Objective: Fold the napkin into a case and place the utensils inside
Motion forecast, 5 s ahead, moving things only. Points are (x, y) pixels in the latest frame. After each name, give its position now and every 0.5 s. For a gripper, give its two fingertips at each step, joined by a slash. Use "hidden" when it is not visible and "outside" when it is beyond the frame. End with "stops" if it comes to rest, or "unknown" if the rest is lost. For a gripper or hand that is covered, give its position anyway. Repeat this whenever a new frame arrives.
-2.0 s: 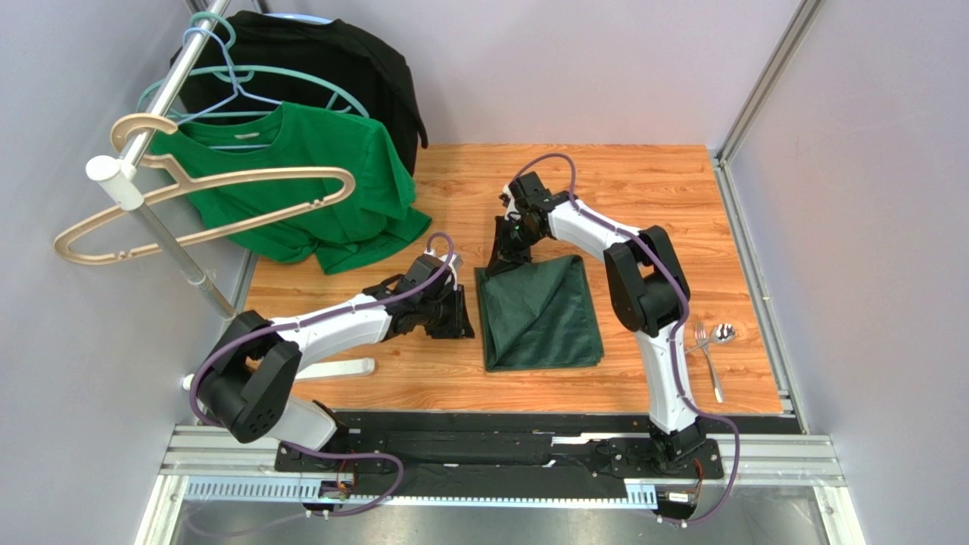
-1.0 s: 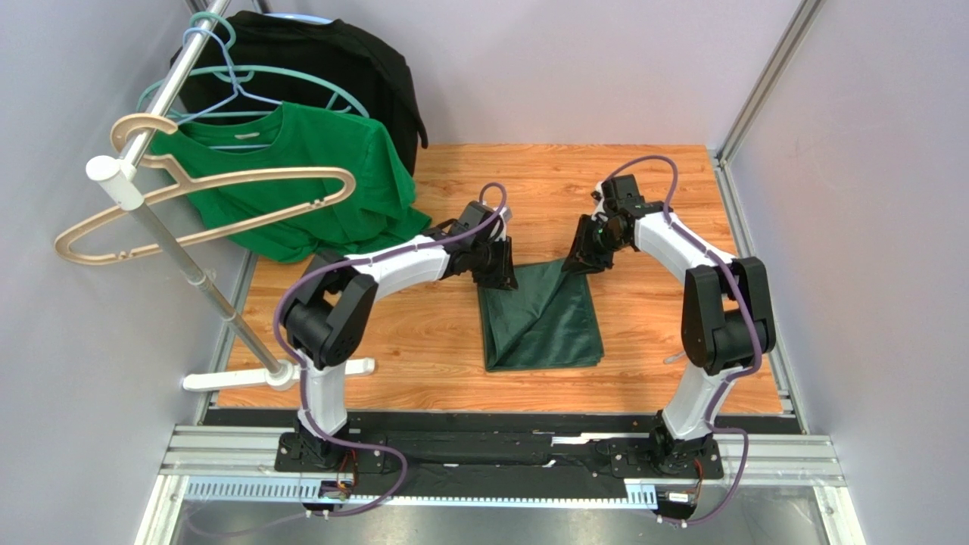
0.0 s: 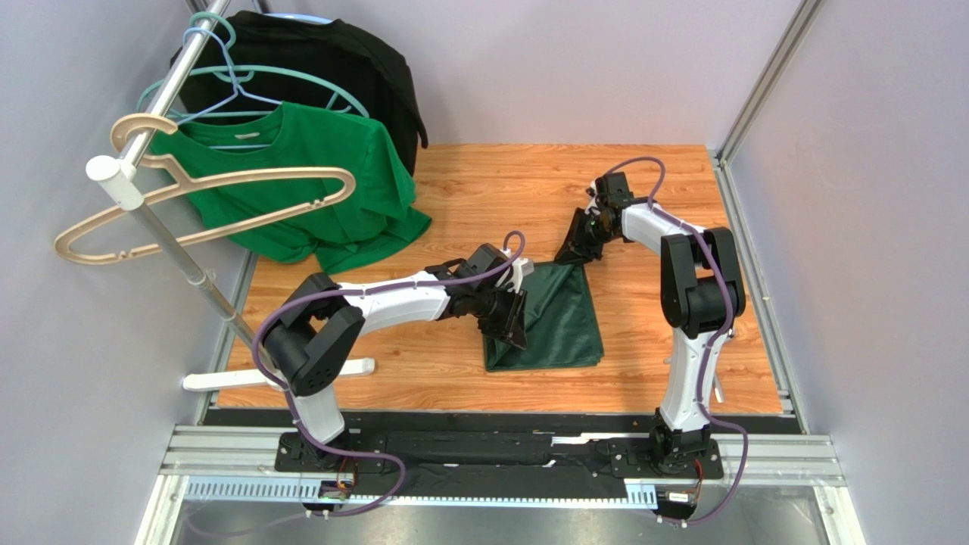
dark green napkin: (541, 316) (541, 316) (536, 316) (535, 317) (537, 314) (541, 310) (543, 311) (544, 312) (544, 312) (551, 304) (556, 300)
robot's left gripper: (520, 344)/(525, 346) (499, 346)/(504, 347) (489, 341)/(495, 343) (493, 348)/(498, 349) (487, 349)/(490, 350) (495, 331)/(503, 333) (492, 353)/(497, 354) (471, 278)/(497, 278) (474, 261)/(497, 260) (462, 273)/(490, 268) (476, 278)/(498, 271)
robot's right gripper: (557, 260)/(561, 261) (561, 255)/(564, 257) (560, 271)/(564, 273) (553, 272)/(556, 274) (560, 262)/(564, 264) (565, 250)/(576, 254) (568, 261)/(578, 264) (556, 245)/(586, 251) (545, 323)/(548, 323) (579, 325)/(584, 325) (522, 318)/(547, 312)

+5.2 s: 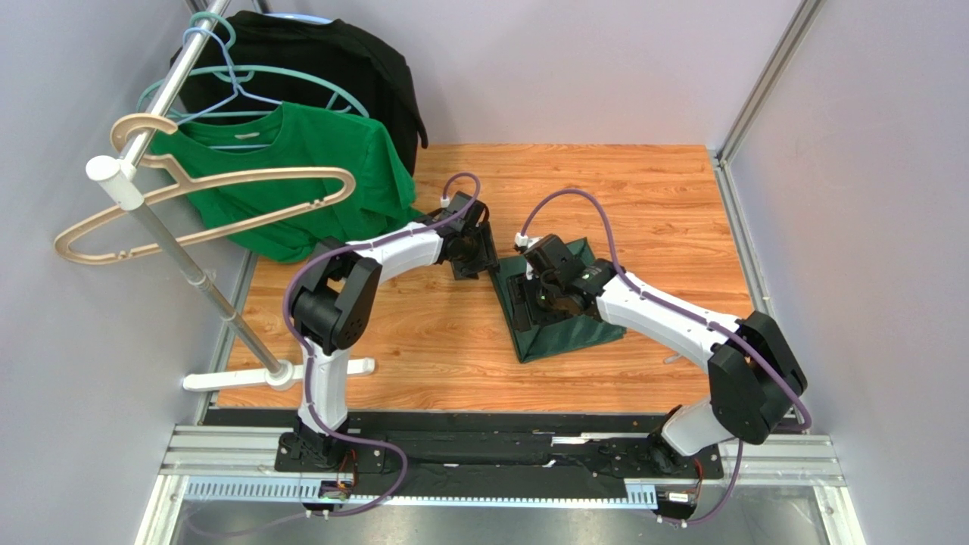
dark green napkin: (556, 300) (556, 300) (556, 300) (556, 300) (556, 298) (550, 311) (521, 315) (435, 315) (408, 320) (454, 333) (485, 322)
beige hanger: (204, 204) (204, 204) (204, 204) (204, 204) (204, 204) (204, 204) (204, 204) (195, 203) (210, 187) (286, 270) (298, 283)
robot's left gripper: (478, 276)/(499, 269) (488, 271)/(503, 265) (492, 270)/(497, 269) (494, 270)/(494, 270) (494, 269)/(494, 269) (490, 268)/(490, 268) (473, 256)/(473, 256) (418, 239)/(418, 239) (429, 236)/(429, 236) (507, 270)/(507, 270) (518, 265)/(542, 267)
robot's right gripper: (516, 326)/(540, 319) (519, 336)/(539, 329) (510, 361)/(529, 351) (517, 357)/(528, 350) (523, 351)/(523, 351) (507, 353)/(507, 353) (485, 357)/(485, 357) (422, 347)/(422, 347) (415, 349)/(415, 349) (509, 367)/(509, 367) (542, 359)/(551, 362)

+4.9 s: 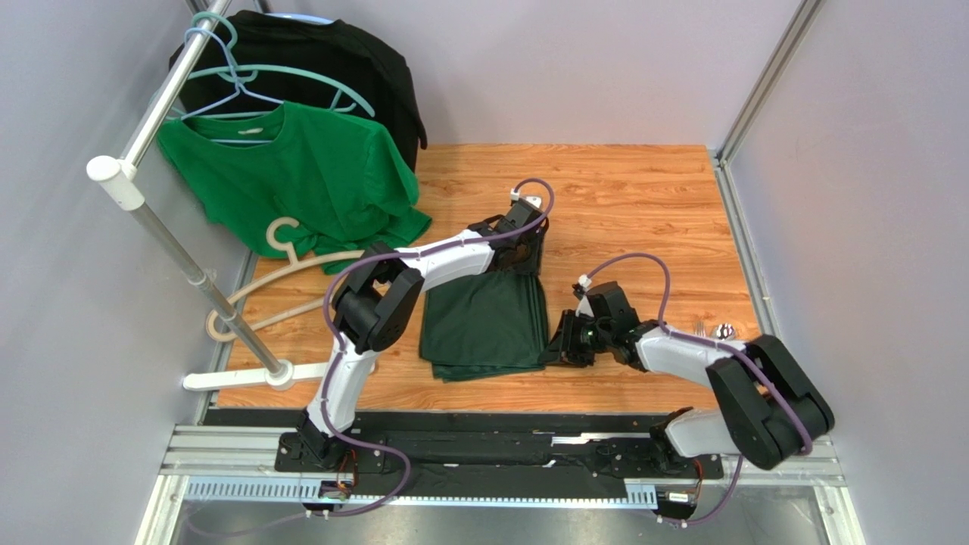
robot's left gripper: (522, 266)/(537, 267) (516, 249)/(541, 252) (525, 273)/(539, 275) (527, 268)/(539, 269) (529, 271)/(536, 272) (526, 274)/(533, 274) (530, 273)/(530, 273) (539, 264)/(539, 264) (539, 270)/(539, 270) (536, 269)/(556, 269) (531, 318)/(549, 321)
robot's right gripper: (539, 360)/(543, 362) (554, 336)/(574, 340) (550, 298)/(550, 298) (542, 271)/(542, 271) (541, 272)/(541, 272) (539, 268)/(539, 268) (539, 269)/(539, 269) (539, 269)/(539, 269) (551, 262)/(551, 262) (559, 287)/(559, 287) (565, 343)/(566, 343)

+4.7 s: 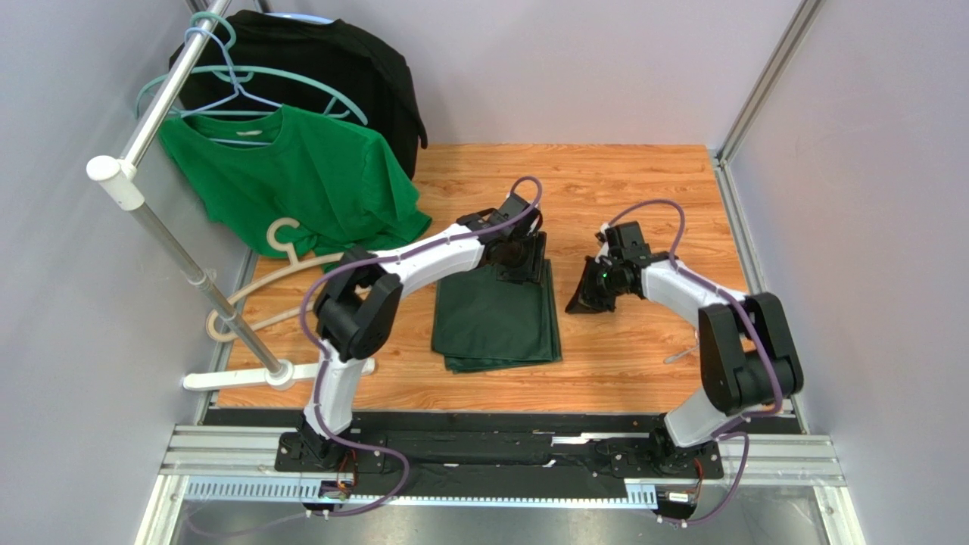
robot's left gripper: (524, 283)/(543, 284) (534, 341)/(555, 346) (532, 346)/(550, 351) (544, 348)/(548, 349) (539, 349)/(556, 353) (546, 353)/(546, 353) (551, 353)/(551, 353) (559, 352)/(559, 352) (542, 323)/(556, 326) (499, 304)/(500, 304) (489, 330)/(491, 330)
robot's right gripper: (566, 310)/(566, 310) (560, 353)/(564, 355) (558, 349)/(565, 352) (557, 352)/(563, 354) (557, 352)/(563, 355) (556, 354)/(561, 356) (557, 357)/(557, 357) (556, 357)/(556, 357) (566, 341)/(582, 346) (554, 351)/(555, 351) (567, 354)/(567, 354)

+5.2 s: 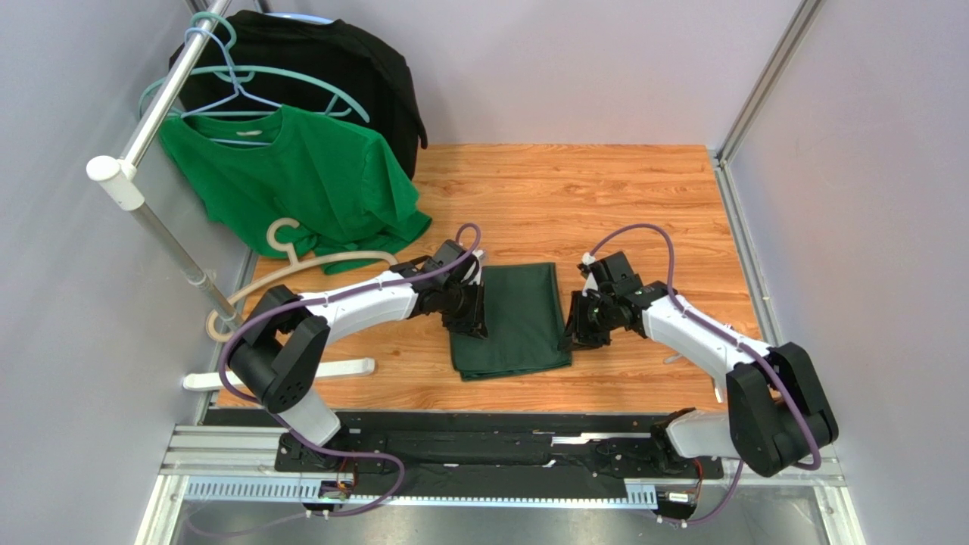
dark green napkin: (509, 321) (519, 312) (534, 309) (541, 309) (541, 313) (538, 315) (536, 315) (530, 320) (523, 331) (534, 334) (550, 332)
robot's left gripper: (484, 335)/(486, 335) (472, 326)/(482, 326) (497, 313)/(503, 314) (484, 302)/(509, 303) (456, 283)/(483, 280) (465, 294)/(484, 291) (471, 291)/(481, 290) (475, 290)/(475, 290) (463, 282)/(463, 282) (499, 277)/(499, 277) (498, 282)/(498, 282)
robot's right gripper: (560, 347)/(561, 348) (565, 351)/(567, 352) (591, 320)/(602, 322) (570, 315)/(585, 318) (544, 335)/(577, 331) (501, 360)/(525, 345) (508, 371)/(528, 357) (506, 367)/(509, 365) (472, 373)/(472, 373) (500, 369)/(500, 369) (516, 367)/(517, 367)

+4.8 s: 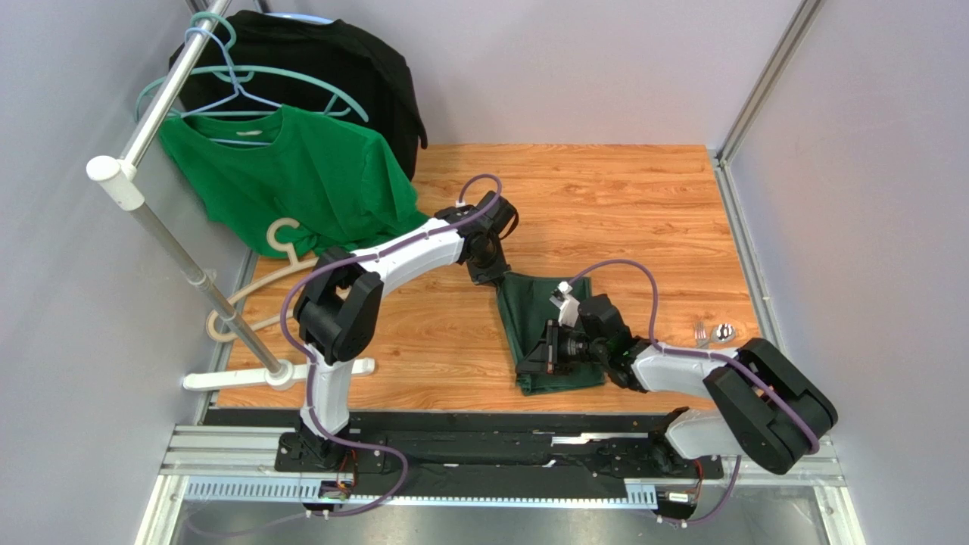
dark green napkin: (551, 333) (547, 327) (541, 320) (541, 319) (541, 318) (543, 315) (544, 313) stops
robot's left gripper: (498, 282)/(498, 282) (496, 271)/(496, 271) (493, 270)/(493, 270) (496, 271)/(496, 271) (518, 265)/(518, 265) (532, 260)/(532, 260) (538, 258)/(538, 258) (530, 260)/(531, 259) (478, 252)/(509, 257) (428, 275)/(459, 277) (420, 281)/(448, 281)
robot's right gripper: (515, 370)/(515, 370) (520, 349)/(533, 351) (527, 290)/(531, 292) (524, 274)/(524, 274) (517, 278)/(517, 278) (541, 274)/(545, 275) (556, 301)/(560, 302) (543, 294)/(562, 300) (551, 305)/(571, 310) (531, 297)/(558, 297) (483, 300)/(503, 296)

